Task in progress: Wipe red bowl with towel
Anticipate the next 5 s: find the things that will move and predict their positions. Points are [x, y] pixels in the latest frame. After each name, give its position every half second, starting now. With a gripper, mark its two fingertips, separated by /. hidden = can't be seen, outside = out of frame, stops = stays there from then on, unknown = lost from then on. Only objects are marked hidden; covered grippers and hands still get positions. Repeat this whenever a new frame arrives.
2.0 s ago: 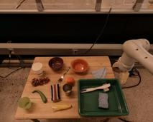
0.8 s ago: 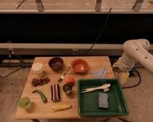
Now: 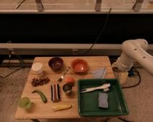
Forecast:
light blue towel: [100, 73] [100, 73] [100, 73] [100, 73] [100, 73] [100, 73] [102, 75] [102, 74] [94, 72] [90, 70] [87, 69]
robot's right gripper: [120, 84]/[111, 70] [108, 80]/[100, 67] [106, 75]/[98, 63] [105, 75]/[97, 63] [104, 78]/[96, 67] [104, 78]/[97, 69] [102, 76]/[100, 73] [101, 74]/[100, 73] [95, 69]/[94, 68] [90, 65]/[89, 65] [86, 64]/[85, 63]

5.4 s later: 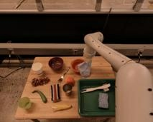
light blue towel: [84, 69] [84, 68] [80, 65] [76, 65] [78, 66] [83, 64] [82, 63] [77, 65] [82, 65] [85, 64] [82, 62]
robot's right gripper: [86, 64]/[85, 63] [85, 62]/[85, 61] [81, 59]/[81, 58] [75, 61]/[75, 60] [79, 63]/[79, 62] [87, 62]/[86, 61] [84, 59]/[84, 59] [78, 61]/[77, 61] [83, 63]/[83, 62] [88, 61]/[88, 61] [84, 58]/[83, 57]

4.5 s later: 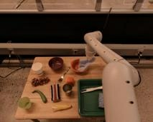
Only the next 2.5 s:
light blue towel: [85, 64] [82, 62] [77, 63] [76, 66] [80, 66] [82, 64]
robot's right gripper: [88, 61]/[88, 61] [84, 58]/[83, 57] [77, 59]/[77, 58] [77, 63]/[76, 62] [83, 63]/[83, 63] [84, 60]/[83, 59]

